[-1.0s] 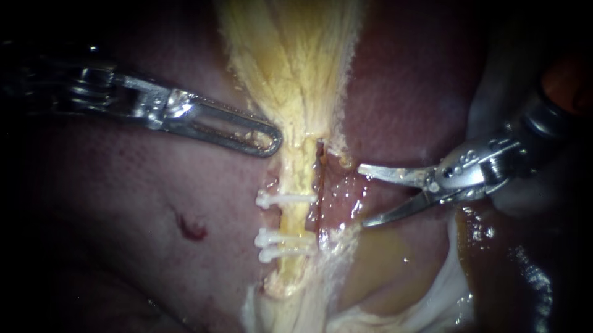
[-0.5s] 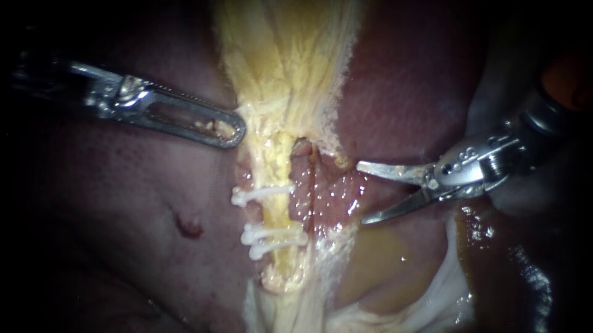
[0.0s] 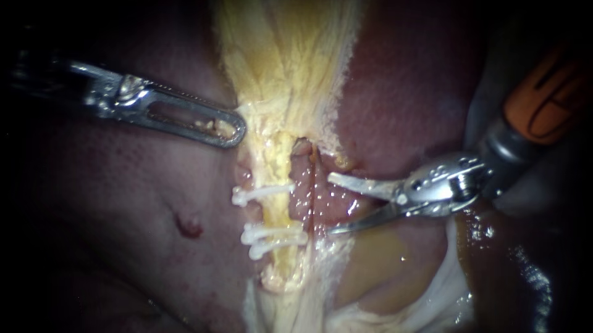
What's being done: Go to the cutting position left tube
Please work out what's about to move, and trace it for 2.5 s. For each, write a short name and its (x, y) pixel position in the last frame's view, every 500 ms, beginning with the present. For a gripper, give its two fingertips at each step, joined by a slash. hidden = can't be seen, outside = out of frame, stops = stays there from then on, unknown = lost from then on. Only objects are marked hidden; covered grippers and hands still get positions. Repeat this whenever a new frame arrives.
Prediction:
right gripper: (328, 177)/(329, 231) (308, 187)/(308, 238) (288, 197)/(287, 244) (266, 205)/(266, 249) (236, 205)/(241, 249) (213, 204)/(221, 249)

